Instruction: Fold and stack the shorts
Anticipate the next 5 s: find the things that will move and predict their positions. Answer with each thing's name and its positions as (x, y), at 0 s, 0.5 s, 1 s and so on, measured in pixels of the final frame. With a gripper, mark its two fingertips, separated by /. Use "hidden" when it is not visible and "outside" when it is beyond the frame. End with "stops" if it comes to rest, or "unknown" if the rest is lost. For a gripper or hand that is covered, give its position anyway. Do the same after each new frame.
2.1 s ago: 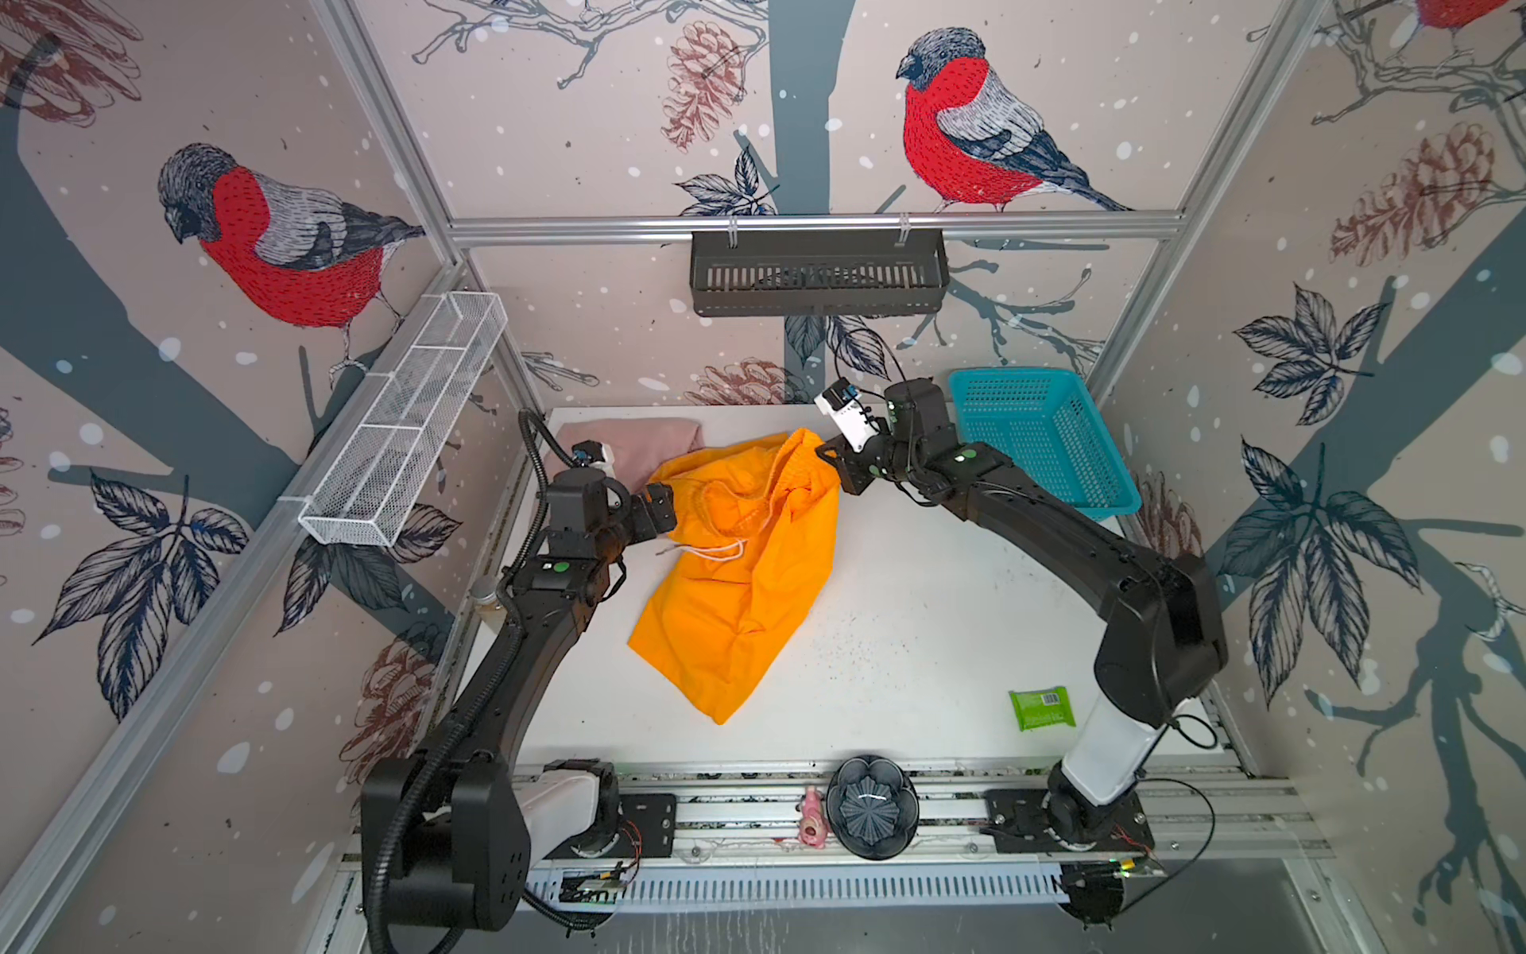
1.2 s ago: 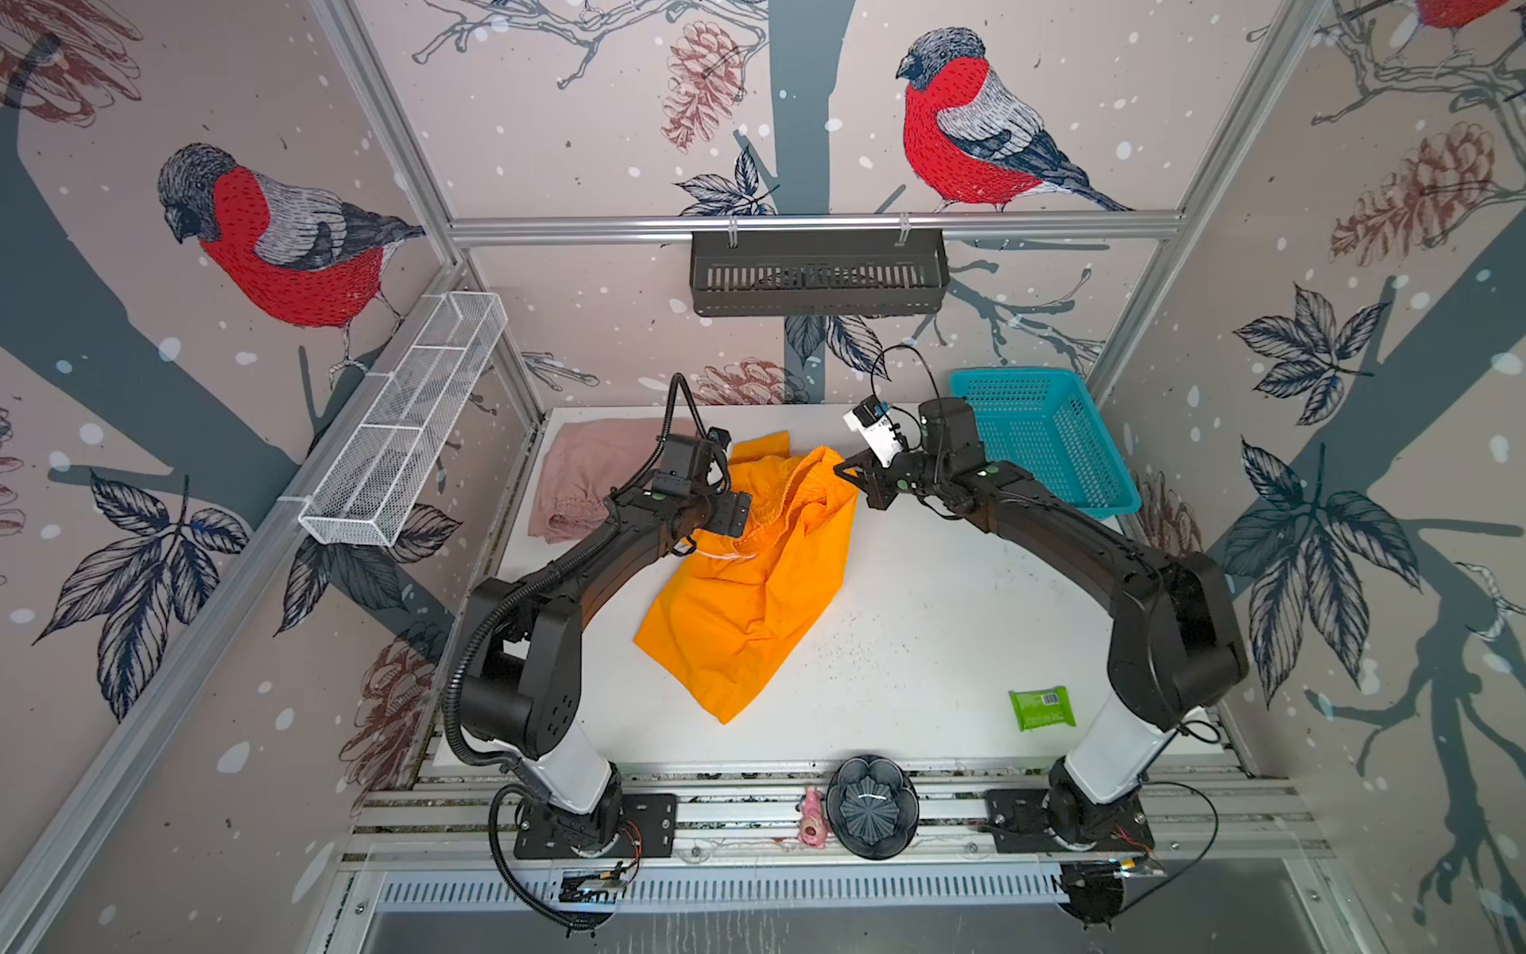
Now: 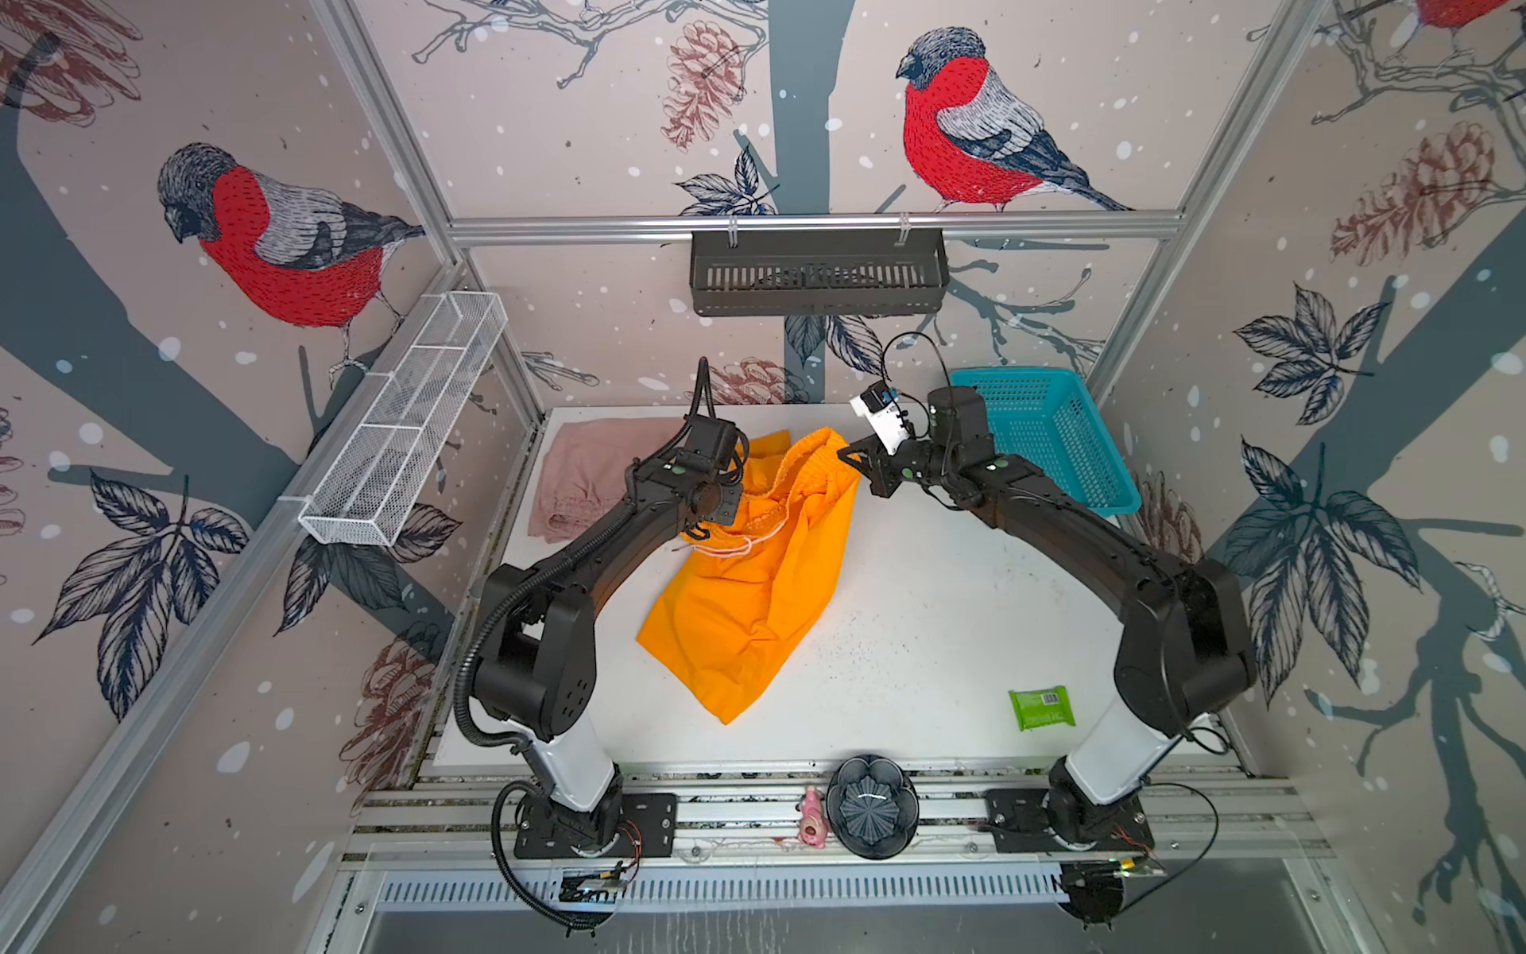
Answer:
orange drawstring shorts: (754, 570) (763, 521) (769, 487) (766, 512) (773, 543) (777, 566) (773, 553) stops
left gripper: (739, 496)/(734, 518) (673, 435)/(672, 450) (617, 392)/(618, 402) (601, 421)/(599, 430) (613, 415)/(613, 425) (669, 419)/(669, 430) (708, 402)/(708, 421) (730, 436)/(730, 467) (754, 520)/(754, 560) (783, 621)/(775, 662) (792, 625)/(782, 660)
right gripper: (839, 451)/(839, 458) (874, 414)/(874, 421) (899, 392)/(899, 399) (891, 431)/(891, 438) (913, 425)/(913, 432) (894, 412)/(895, 421) (859, 402)/(868, 423) (867, 454)/(877, 484) (901, 551)/(904, 584) (916, 572)/(912, 595) (928, 555)/(925, 572)

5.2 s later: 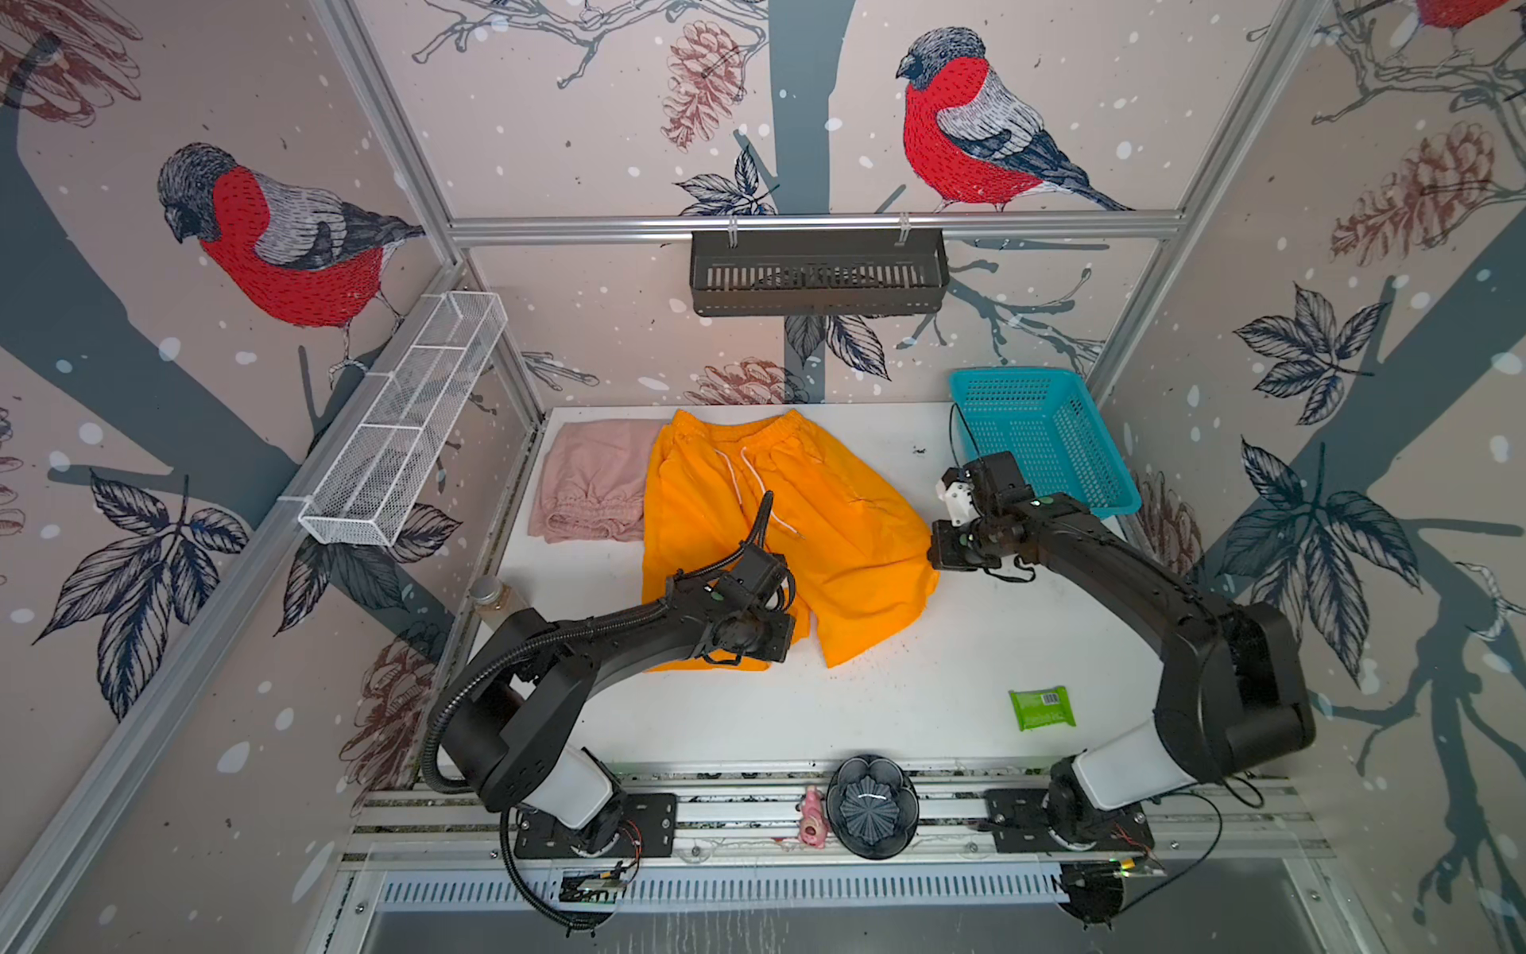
left gripper: (794, 620)/(785, 653) (846, 553)/(836, 594) (757, 466)/(751, 487) (702, 436)/(697, 446) (690, 437)/(685, 446) (678, 432)/(674, 443) (674, 444)/(670, 458) (673, 448)/(671, 465) (692, 434)/(690, 451) stops
right gripper: (932, 546)/(930, 560) (922, 512)/(916, 533) (862, 590)/(869, 616) (834, 624)/(848, 652) (845, 602)/(856, 628) (862, 589)/(869, 610) (871, 606)/(878, 628) (881, 616)/(886, 638) (898, 599)/(898, 622) (905, 597)/(907, 621) (909, 590)/(911, 612)

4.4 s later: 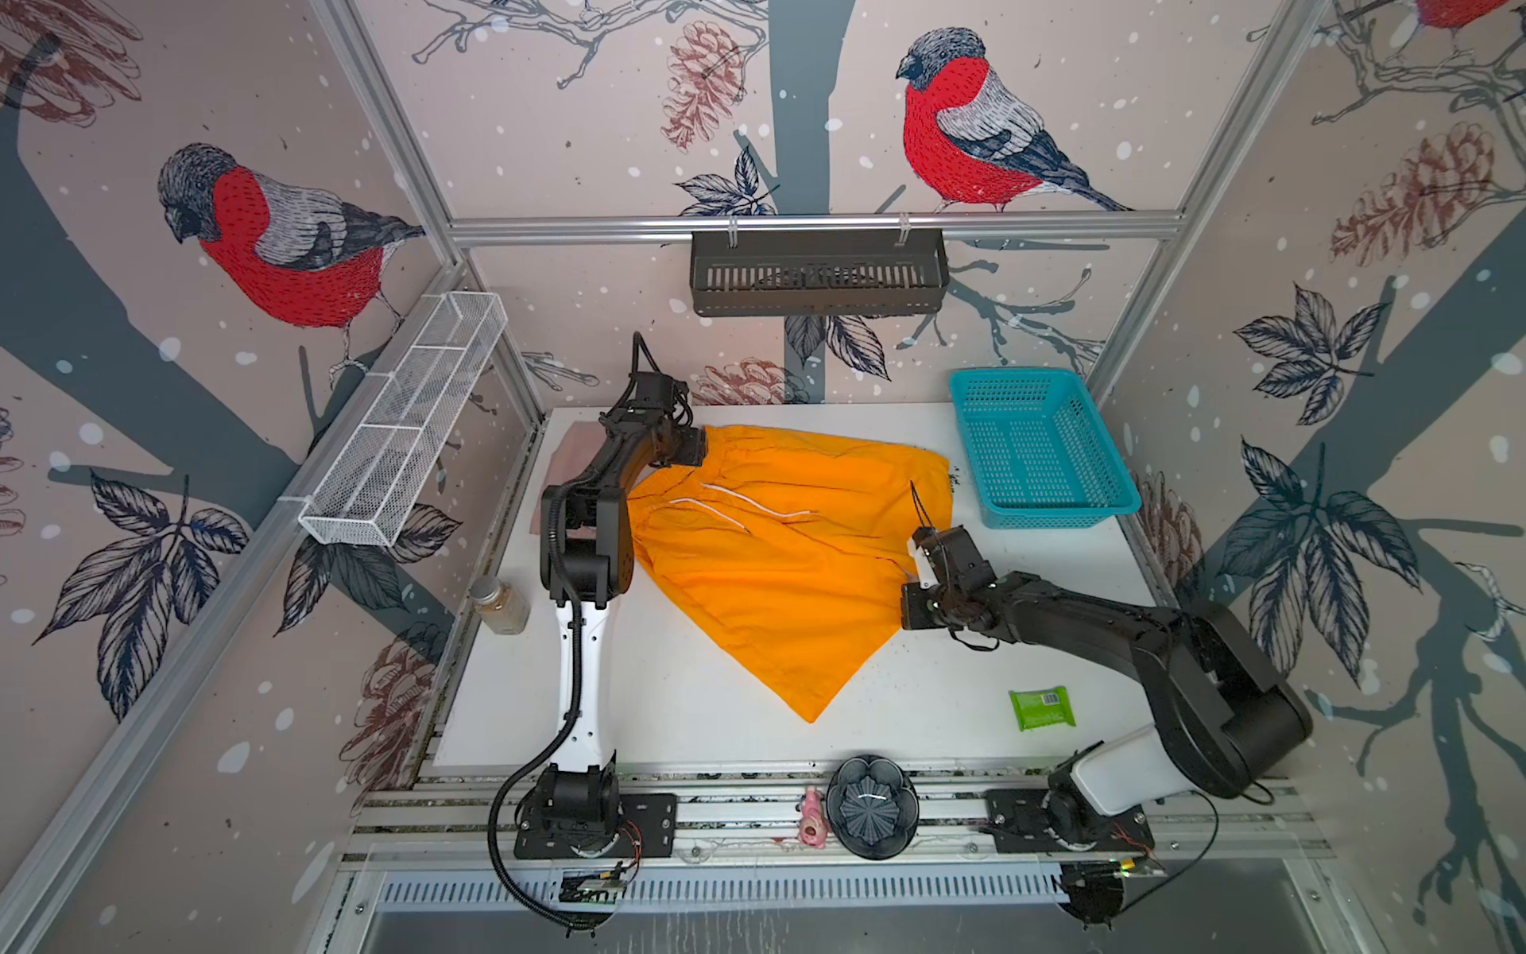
orange drawstring shorts: (792, 544) (795, 541) (797, 539) (799, 533) (798, 525) (798, 525) (802, 525) (806, 525) stops
left gripper: (706, 441)/(701, 460) (701, 438)/(698, 457) (700, 437)/(697, 456) (694, 436)/(690, 454) (680, 440)/(676, 457) (682, 465)/(677, 482) (690, 495)/(684, 511) (697, 526)/(690, 540) (705, 536)/(699, 552) (716, 518)/(712, 535) (724, 506)/(721, 525)
right gripper: (904, 599)/(906, 622) (908, 591)/(911, 614) (911, 587)/(912, 608) (917, 574)/(917, 595) (921, 535)/(923, 554) (915, 523)/(919, 542) (912, 571)/(917, 590) (910, 620)/(915, 639) (913, 647)/(918, 666) (924, 644)/(930, 662) (932, 642)/(939, 658)

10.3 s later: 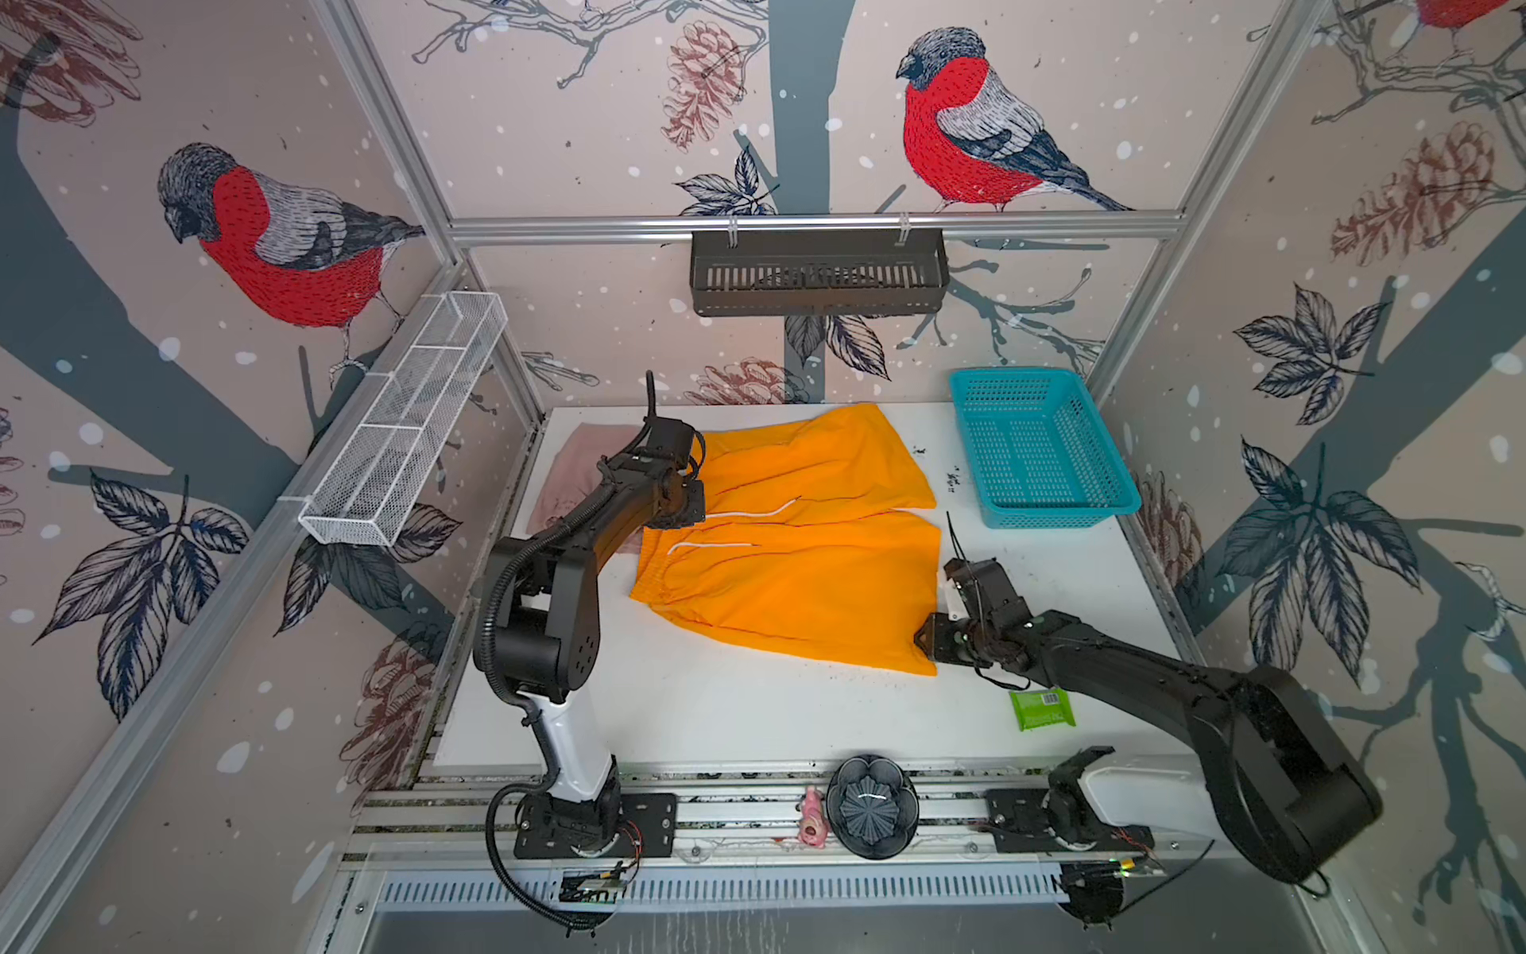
left gripper: (701, 503)/(696, 520) (691, 504)/(687, 520) (690, 504)/(685, 521) (680, 498)/(675, 515) (672, 500)/(667, 517) (660, 534)/(664, 555) (655, 568)/(664, 590) (658, 588)/(667, 607) (654, 604)/(660, 619) (656, 591)/(660, 603) (665, 596)/(668, 606)
right gripper: (916, 634)/(928, 653) (913, 634)/(925, 653) (916, 634)/(926, 653) (928, 634)/(932, 653) (938, 626)/(944, 646) (928, 650)/(939, 669) (925, 669)/(935, 684) (933, 666)/(939, 678) (935, 661)/(939, 673) (944, 625)/(944, 637) (994, 580)/(994, 589)

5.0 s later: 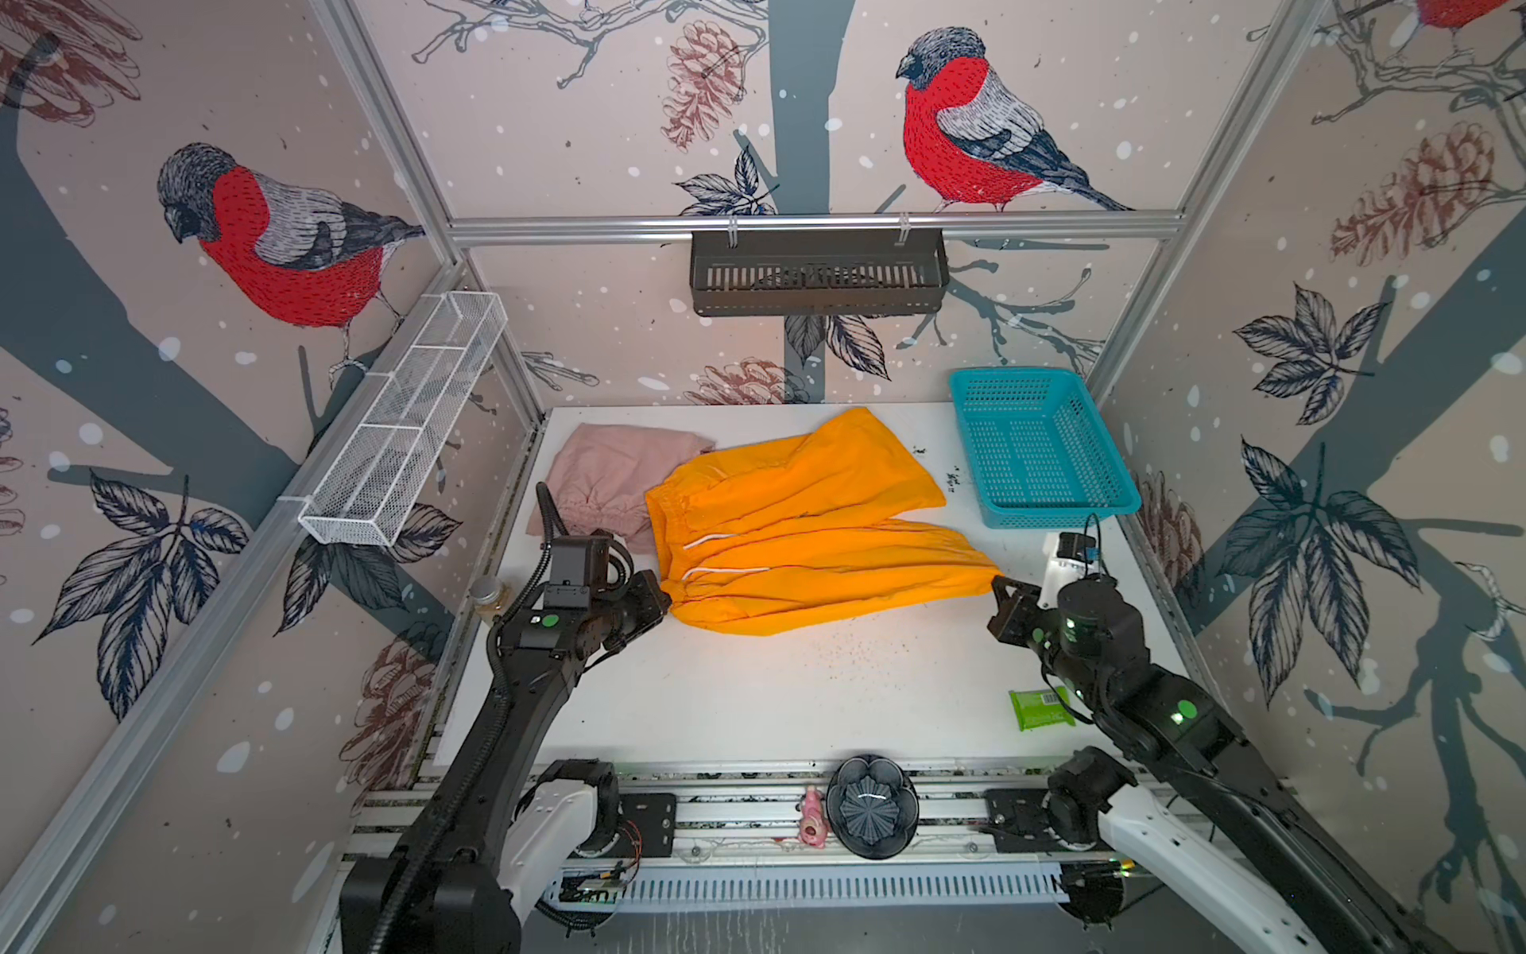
orange drawstring shorts: (806, 525) (819, 555) (827, 560) (834, 552) (837, 560) (830, 562) (820, 561) stops
left gripper: (665, 596)/(668, 606) (676, 621)/(678, 630) (682, 626)/(685, 633) (676, 616)/(677, 623) (670, 617)/(670, 625) (668, 605)/(668, 614) (659, 591)/(663, 604) (645, 559)/(658, 583) (625, 503)/(644, 534) (682, 546)/(698, 570) (689, 555)/(700, 580)
right gripper: (994, 580)/(994, 589) (1011, 546)/(1010, 555) (1004, 494)/(1001, 504) (1012, 460)/(1010, 470) (1000, 453)/(999, 463) (945, 429)/(945, 438) (908, 423)/(909, 436) (883, 421)/(886, 441) (880, 434)/(887, 460) (916, 513)/(918, 538) (885, 550)/(892, 573)

